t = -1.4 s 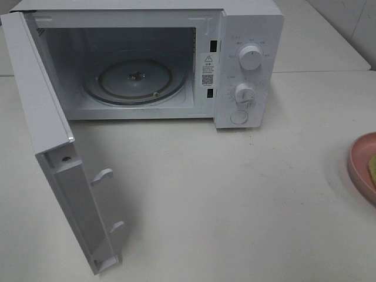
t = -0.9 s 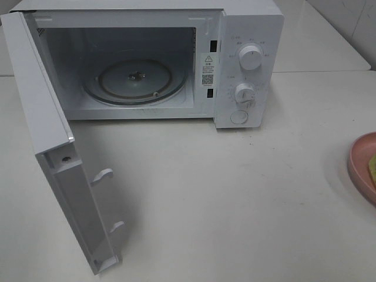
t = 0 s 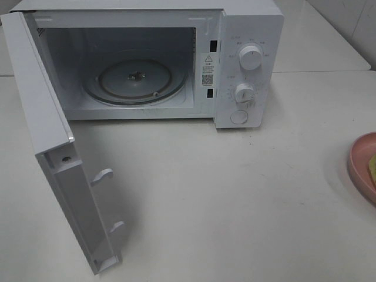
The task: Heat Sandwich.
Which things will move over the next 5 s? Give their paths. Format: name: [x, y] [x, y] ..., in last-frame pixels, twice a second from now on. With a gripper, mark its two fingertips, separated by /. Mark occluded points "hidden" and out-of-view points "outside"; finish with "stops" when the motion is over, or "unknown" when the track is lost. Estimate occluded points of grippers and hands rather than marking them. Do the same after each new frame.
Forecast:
white microwave door: [55, 133] [55, 133] [55, 133] [55, 133] [55, 133] [55, 133] [57, 132] [63, 131] [70, 129] [85, 121] [100, 109]
black robot gripper: outside outside outside outside outside outside outside outside [46, 153]/[45, 111] [55, 130]/[52, 90] [93, 124]/[88, 86]

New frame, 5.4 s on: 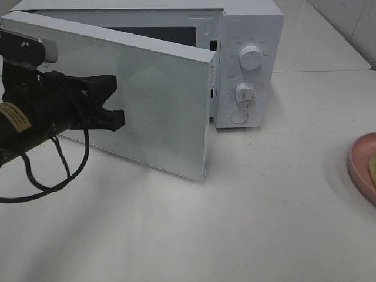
white microwave door: [112, 100] [119, 90] [123, 84] [124, 79] [125, 77] stops
black robot gripper: [124, 118]/[116, 83] [156, 95]/[141, 66] [178, 82]/[160, 57] [196, 77]/[177, 54] [210, 77]/[192, 54] [211, 77]/[192, 53] [211, 76]/[192, 53] [205, 92]/[188, 73] [198, 109]/[185, 93] [164, 131]/[155, 108] [124, 153]/[118, 122]

